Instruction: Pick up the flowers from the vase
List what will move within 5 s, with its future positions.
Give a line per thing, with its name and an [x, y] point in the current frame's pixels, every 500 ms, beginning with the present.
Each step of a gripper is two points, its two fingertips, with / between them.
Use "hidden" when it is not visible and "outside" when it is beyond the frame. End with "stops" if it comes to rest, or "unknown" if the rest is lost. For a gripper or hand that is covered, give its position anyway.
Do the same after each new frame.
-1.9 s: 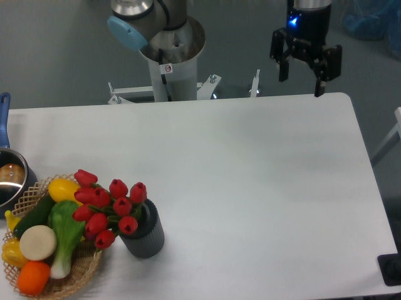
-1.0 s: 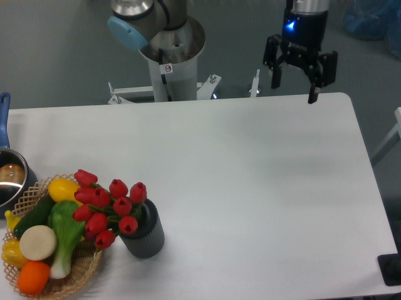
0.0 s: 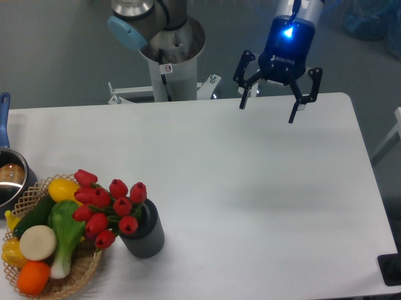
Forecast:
gripper: [289, 122]/[244, 109] [270, 133]/[226, 115] [238, 163]/[200, 140] [202, 183]/[171, 156] [184, 190]/[155, 161] [176, 204]/[149, 173] [171, 224]/[146, 191] [157, 228]/[135, 194] [145, 230]/[125, 195] [138, 228]/[119, 194] [130, 229]/[112, 194]

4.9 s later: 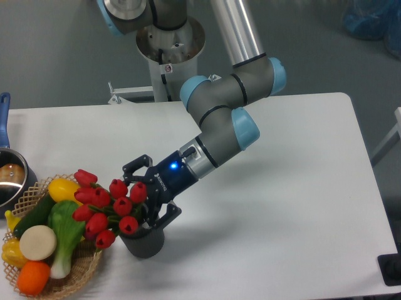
red tulip bouquet: [113, 210] [112, 211] [110, 212] [108, 212] [112, 208] [114, 195] [116, 183] [114, 172] [111, 160] [128, 150] [176, 143]
gripper: [133, 229]/[115, 194] [127, 228]/[112, 197] [121, 224]/[112, 207] [121, 222]/[114, 209] [124, 220]/[118, 208] [125, 209]/[119, 197] [132, 199]/[124, 187] [120, 188]/[112, 175] [119, 181]/[111, 167] [120, 169]/[111, 155] [187, 161]/[174, 148]

